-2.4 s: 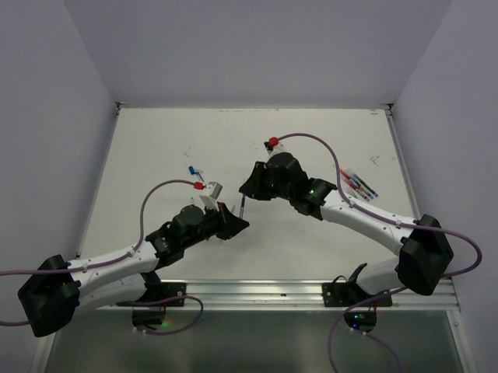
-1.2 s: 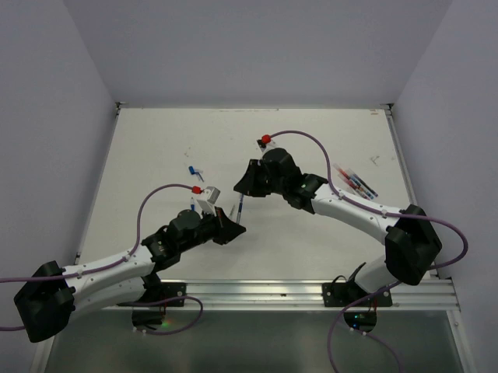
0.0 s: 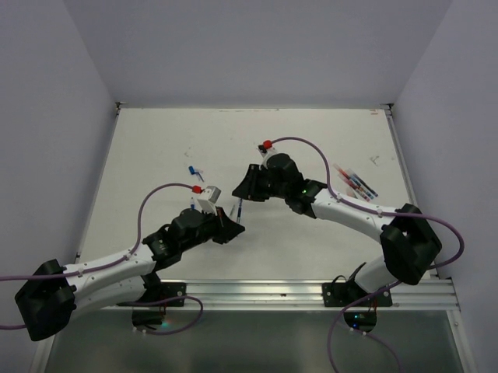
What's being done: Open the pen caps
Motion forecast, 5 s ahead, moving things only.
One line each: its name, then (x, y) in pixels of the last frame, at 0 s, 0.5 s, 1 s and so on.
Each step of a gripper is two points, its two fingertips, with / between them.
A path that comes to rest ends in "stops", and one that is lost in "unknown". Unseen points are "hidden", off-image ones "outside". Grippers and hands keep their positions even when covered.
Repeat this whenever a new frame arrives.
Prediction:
blue pen: (239, 212) (239, 212) (238, 212) (228, 212) (206, 205) (201, 201) (208, 205) (228, 217) hidden hidden hidden
robot's left gripper: (243, 227)/(243, 227) (243, 226)/(244, 226) (240, 223)/(241, 223) (233, 225)/(233, 225) (210, 212)/(210, 212) (204, 208)/(205, 208) (214, 214)/(214, 214) (232, 231)/(233, 231) (231, 231)/(231, 231) (220, 227)/(221, 227) (215, 225)/(215, 225)
robot's right gripper: (233, 193)/(236, 193) (233, 195)/(234, 195) (228, 190)/(230, 190) (226, 137)/(228, 137) (217, 172)/(220, 173) (208, 173)/(214, 173) (216, 172)/(224, 173) (297, 155)/(307, 159) (315, 167)/(326, 171) (316, 169)/(326, 173) (314, 172)/(324, 176)

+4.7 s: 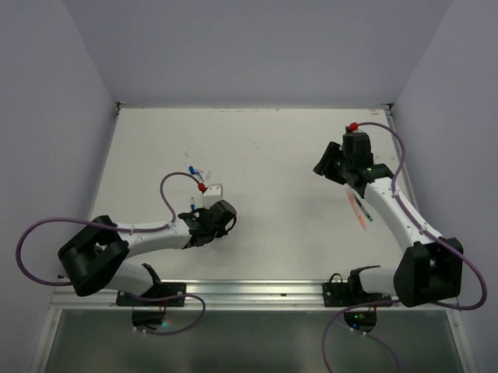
orange pen: (356, 210) (356, 210) (356, 210) (356, 210) (356, 210) (356, 210) (356, 210) (347, 210) (314, 209) (285, 204) (266, 206)
dark green pen: (361, 206) (361, 206) (361, 206) (361, 206) (361, 206) (361, 206) (361, 206) (366, 206) (372, 207) stops
clear pen cap: (348, 192) (348, 192) (348, 192) (348, 192) hidden hidden hidden hidden hidden (275, 185) (266, 188)
robot's left gripper: (218, 225)/(219, 225) (215, 224)/(216, 224) (218, 223)/(221, 223) (211, 228)/(222, 228) (233, 214)/(248, 216) (242, 216)/(257, 221) (244, 218)/(258, 222) (243, 218)/(257, 222) (246, 218)/(259, 222) (262, 225)/(274, 231) (266, 226)/(277, 231)
robot's right gripper: (315, 169)/(325, 173) (313, 172)/(323, 176) (311, 171)/(321, 175) (313, 171)/(323, 175) (335, 171)/(343, 175) (343, 196)/(354, 201) (348, 201)/(360, 205) (347, 204)/(349, 205) (306, 196)/(306, 196) (281, 194)/(281, 194) (264, 199)/(264, 199)

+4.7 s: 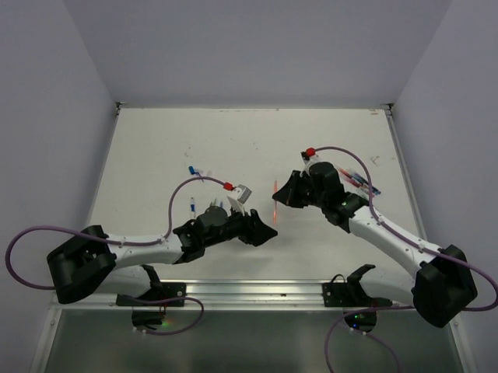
orange pen: (275, 203) (262, 207) (258, 211) (252, 209) (238, 212) (218, 208) (197, 183) (193, 189) (197, 194) stops
clear pen cap: (275, 185) (261, 190) hidden hidden hidden hidden hidden hidden hidden (209, 180) (209, 180)
robot's left gripper: (266, 225)/(277, 232) (267, 225)/(276, 229) (267, 227)/(267, 228) (265, 230)/(266, 230) (246, 234)/(247, 234) (227, 226)/(228, 226) (206, 199)/(207, 199) (204, 208)/(205, 208) (211, 216)/(212, 216) stops
robot's right gripper: (275, 196)/(275, 196) (260, 203)/(261, 203) (254, 194)/(258, 194) (254, 192)/(255, 192) (231, 167)/(232, 167) (226, 149)/(228, 149) (221, 165)/(222, 165) (214, 173)/(217, 173) (211, 175)/(219, 175) (208, 174)/(215, 175) (212, 177)/(214, 177)

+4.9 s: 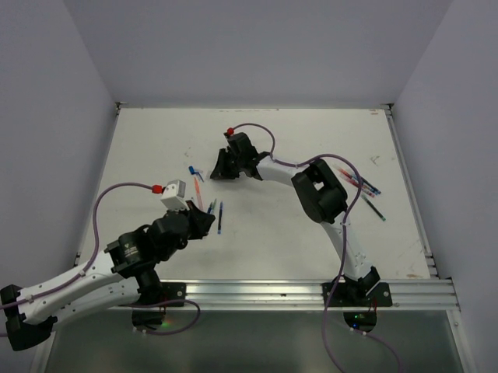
orange pen: (199, 197) (201, 199) (207, 201) (226, 210) hidden hidden hidden (226, 219) (226, 219) hidden hidden
robot's left gripper: (212, 216)/(213, 216) (212, 219)/(213, 218) (217, 220)/(218, 220) (231, 226)/(233, 226) (239, 226)/(240, 226) (232, 228)/(233, 228) (227, 226)/(230, 226) (218, 228)/(223, 227) (221, 221)/(229, 221) (238, 215)/(249, 219) (250, 224)/(260, 230)
robot's right gripper: (212, 177)/(214, 177) (210, 176)/(216, 177) (216, 176)/(223, 177) (262, 150)/(276, 151) (303, 164)/(327, 168) (304, 167)/(328, 172) (301, 173)/(325, 177) (300, 176)/(322, 181) (312, 177)/(336, 184) (352, 181)/(376, 190) (357, 188)/(379, 188)

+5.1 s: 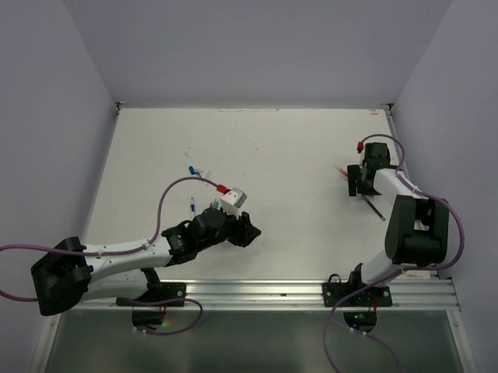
dark green pen: (372, 207) (372, 207) (369, 207) (356, 209) (313, 201) (279, 192) (258, 188) (252, 193) (248, 194) (246, 195) (247, 199)
clear pen cap: (360, 193) hidden hidden hidden hidden (273, 174) (257, 169) (252, 175) (249, 176) (247, 177) (247, 180)
robot's left gripper: (250, 225)/(260, 230) (250, 226)/(259, 232) (249, 225)/(258, 231) (248, 226)/(257, 232) (241, 222)/(251, 227) (247, 220)/(257, 224) (254, 210)/(264, 215) (260, 206)/(264, 209) (257, 208)/(257, 208) (251, 208)/(252, 208) (251, 212)/(252, 212)
robot's right gripper: (356, 193)/(377, 192) (361, 200)/(378, 197) (358, 200)/(365, 199) (353, 201)/(353, 201) (307, 192)/(307, 192) (272, 180)/(272, 180) (258, 179)/(259, 179) (252, 187)/(252, 187) (250, 188)/(250, 188) (254, 191)/(279, 184) (266, 187)/(293, 181)

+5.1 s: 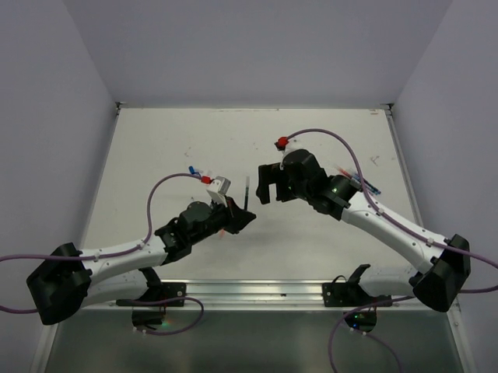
dark green pen: (247, 200) (249, 204) (247, 205) (244, 205) (237, 207) (227, 213) (216, 212) (194, 187) (193, 191) (208, 200) (223, 207)
clear pen cap: (247, 181) hidden hidden hidden hidden hidden hidden hidden hidden hidden (219, 173)
robot's left gripper: (253, 214)/(254, 214) (257, 220)/(257, 220) (253, 221)/(254, 221) (251, 222)/(252, 222) (248, 222)/(248, 222) (233, 227)/(234, 227) (222, 228)/(223, 228) (199, 193)/(200, 193) (198, 201)/(199, 201) (208, 206)/(209, 206) (235, 220)/(235, 220)
robot's right gripper: (257, 192)/(283, 185) (245, 189)/(262, 185) (243, 191)/(255, 190) (237, 192)/(247, 191) (238, 191)/(239, 191) (221, 186)/(223, 186) (223, 157)/(224, 157) (223, 172)/(224, 172) (215, 173)/(223, 173) (219, 174)/(230, 174) (272, 151)/(295, 157)

